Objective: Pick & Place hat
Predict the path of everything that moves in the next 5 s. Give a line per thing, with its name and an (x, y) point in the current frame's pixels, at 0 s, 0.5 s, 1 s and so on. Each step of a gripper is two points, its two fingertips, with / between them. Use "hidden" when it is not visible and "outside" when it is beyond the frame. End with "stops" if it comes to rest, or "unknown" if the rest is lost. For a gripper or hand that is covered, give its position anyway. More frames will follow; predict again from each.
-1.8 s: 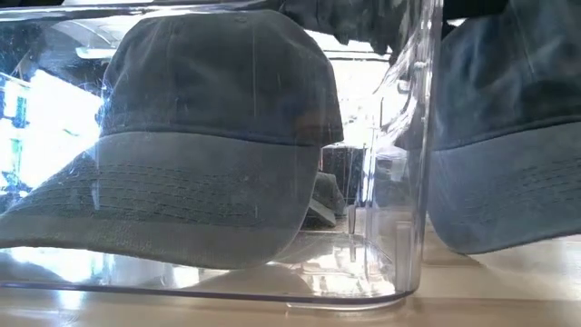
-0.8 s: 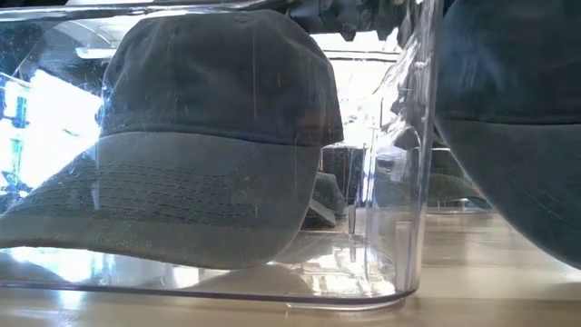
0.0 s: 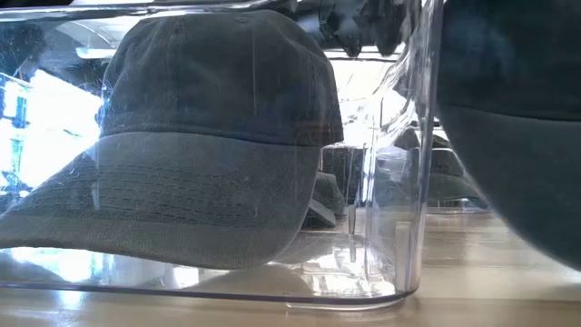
blue-gray baseball cap: (519, 104) (522, 55) (522, 80) (515, 111) (515, 110) (510, 107) (508, 123) (508, 138) (516, 126) (514, 128) (508, 132)
robot's left gripper: outside outside outside outside outside outside (503, 12)/outside (500, 38)/outside (491, 29)/outside (514, 0)/outside (513, 6)/outside

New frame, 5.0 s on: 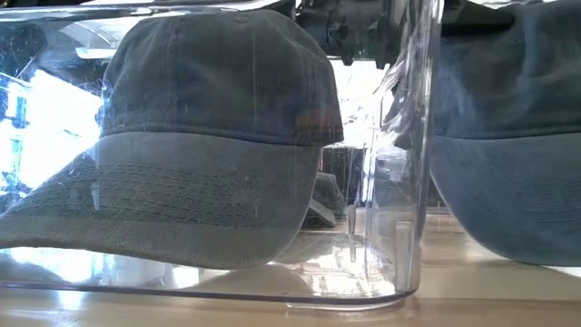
blue-gray baseball cap: (508, 132) (508, 118) (504, 123) (510, 104) (516, 101) (511, 96) (507, 95) (507, 100) (450, 79) (357, 42) (263, 5)
robot's left gripper: (513, 6)/outside outside outside outside outside outside outside outside outside outside outside

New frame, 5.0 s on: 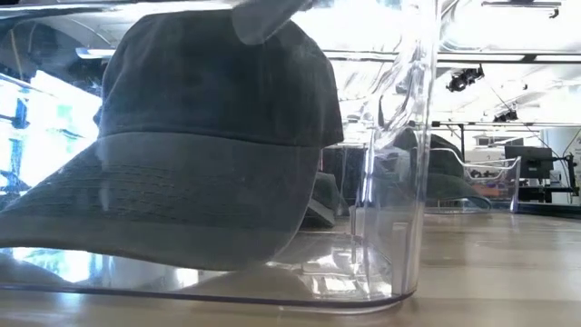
blue-gray baseball cap: (263, 5) (207, 10) (180, 30) (186, 67) (180, 86) (184, 86) (181, 93) (172, 104) (182, 91) (182, 101) (190, 110)
robot's left gripper: outside outside outside outside outside outside outside outside outside outside (127, 9)/(124, 7)
robot's right gripper: outside outside outside outside outside outside outside outside outside outside outside/(265, 1)

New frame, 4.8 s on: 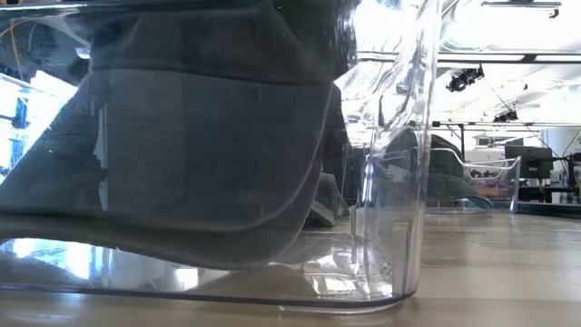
blue-gray baseball cap: (189, 109) (191, 111) (192, 111) (193, 112) (194, 113) (194, 113) (195, 113) (196, 114) (198, 115) (202, 117) (207, 118)
robot's left gripper: outside outside outside outside outside (169, 14)/(169, 13) outside outside outside outside outside
robot's right gripper: outside outside/(285, 20) outside/(324, 35) (400, 20)/(360, 54) (427, 2)/(381, 42) outside/(390, 38) outside/(387, 32) outside/(386, 30) outside/(386, 30) outside/(355, 25) (373, 21)/(349, 43)

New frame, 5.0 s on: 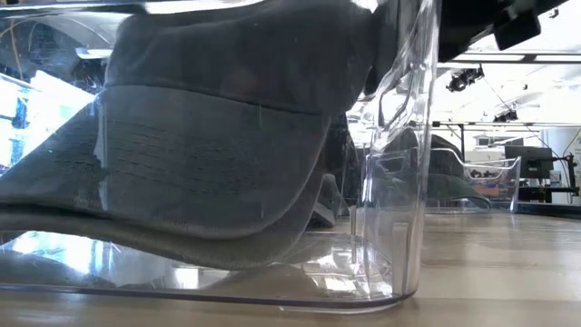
blue-gray baseball cap: (207, 118) (205, 118) (204, 117) (203, 116) (202, 114) (192, 109) (183, 104) (180, 103) (195, 107) (187, 104) (172, 102)
robot's right gripper: (373, 21)/(349, 43) (322, 68)/(321, 69) (315, 22)/(315, 23) (317, 43)/(310, 51) outside/(281, 25) outside outside/(224, 8) outside/(228, 36) outside/(240, 36) outside outside

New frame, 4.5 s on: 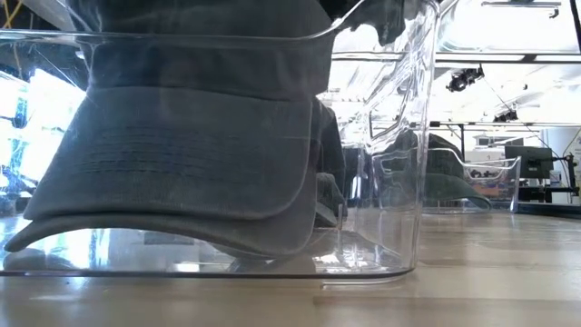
blue-gray baseball cap: (187, 104) (172, 102) (156, 99) (155, 98) (172, 100) (183, 102) (174, 103) (165, 104) (163, 104) (173, 100) (192, 98)

